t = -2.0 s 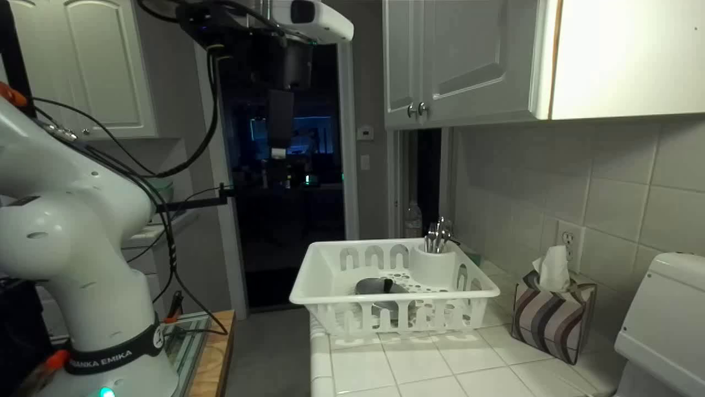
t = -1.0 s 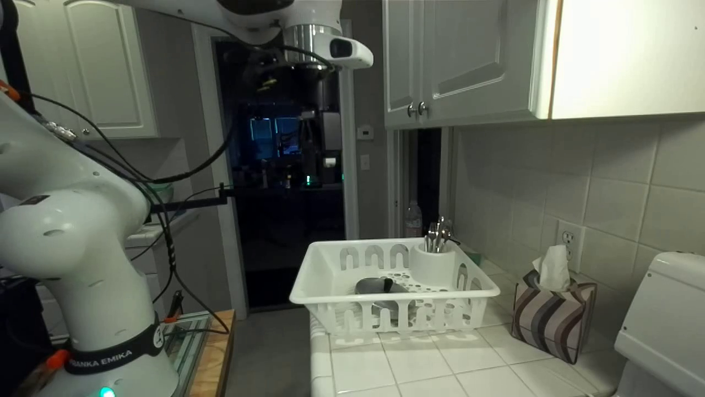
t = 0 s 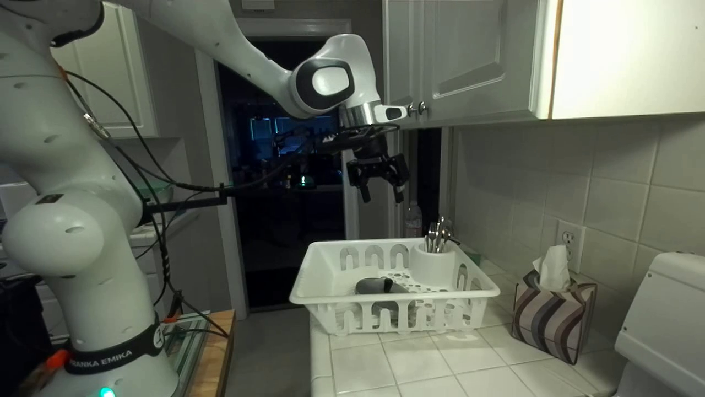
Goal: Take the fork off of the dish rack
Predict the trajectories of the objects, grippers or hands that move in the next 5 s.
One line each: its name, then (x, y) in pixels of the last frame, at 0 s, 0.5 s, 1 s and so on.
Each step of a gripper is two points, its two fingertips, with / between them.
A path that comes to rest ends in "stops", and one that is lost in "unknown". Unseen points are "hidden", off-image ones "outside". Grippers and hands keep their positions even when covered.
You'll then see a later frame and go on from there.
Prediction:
gripper: (400, 202)/(370, 202) (404, 209)/(375, 210) (406, 210)/(377, 211) (418, 210)/(391, 210) (424, 219)/(398, 218) (424, 221)/(401, 217) (428, 223)/(409, 220) (435, 225)/(417, 222) (437, 226)/(420, 223) (439, 227)/(425, 224) (438, 225)/(429, 224)

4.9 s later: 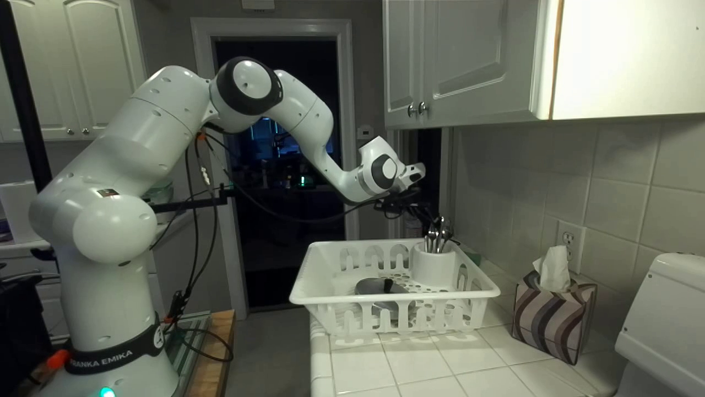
silver fork: (432, 249) (433, 249) (433, 248) (432, 248) (432, 247) (432, 243) (433, 232) (431, 224) (424, 226) (420, 233) (422, 242)
gripper: (439, 225)/(427, 223) (437, 225)/(435, 225) (437, 224)/(433, 224) (437, 225)/(428, 224) (431, 228)/(431, 228) (431, 226)/(430, 226) (431, 210)/(431, 209) (428, 202)/(427, 202) (422, 204)/(421, 204) (420, 212)/(420, 212) (422, 221)/(422, 221)

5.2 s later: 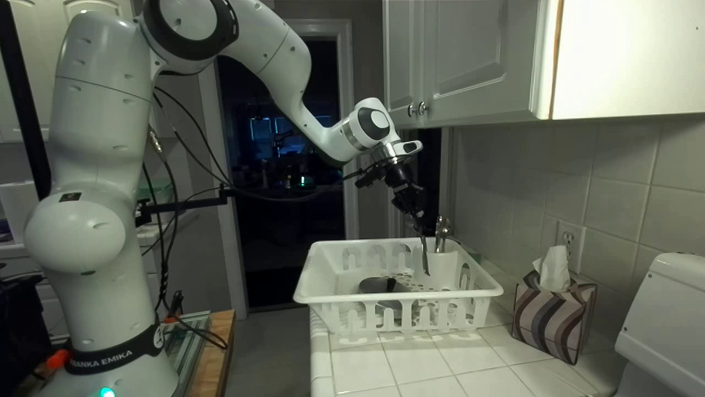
silver fork: (423, 245) (428, 253) (433, 255) (436, 260) (426, 274) (417, 287) (420, 305) (416, 316) (406, 323) (397, 329) (393, 336)
gripper: (423, 225)/(423, 225) (429, 231)/(429, 231) (433, 229)/(432, 229) (437, 231)/(436, 231) (437, 236)/(437, 236) (438, 252)/(438, 252) (446, 270)/(446, 270) (440, 283)/(440, 283) (432, 297)/(432, 296) (428, 304)/(429, 303) (430, 314)/(430, 313)

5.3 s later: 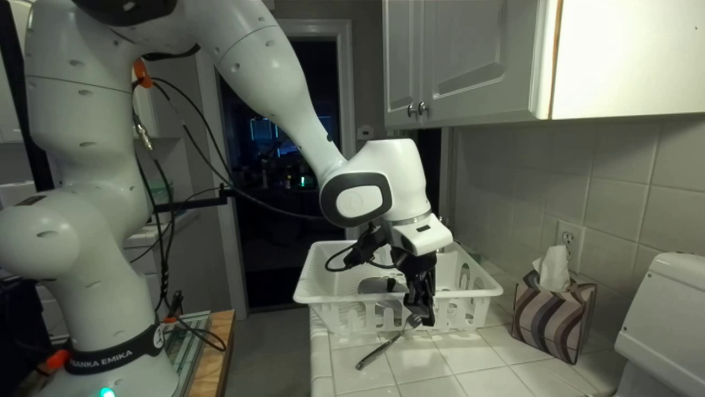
silver fork: (390, 341) (387, 347) (385, 356) (384, 364) (385, 368) stops
gripper: (430, 325)/(430, 323) (431, 337)/(431, 336) (429, 351)/(430, 349) (429, 364)/(429, 363) (428, 369)/(428, 368) (428, 373)/(429, 363) (429, 378)/(434, 352) (444, 359)/(445, 329) (443, 311)/(437, 290) (430, 255)/(422, 243) (422, 240)/(416, 230)

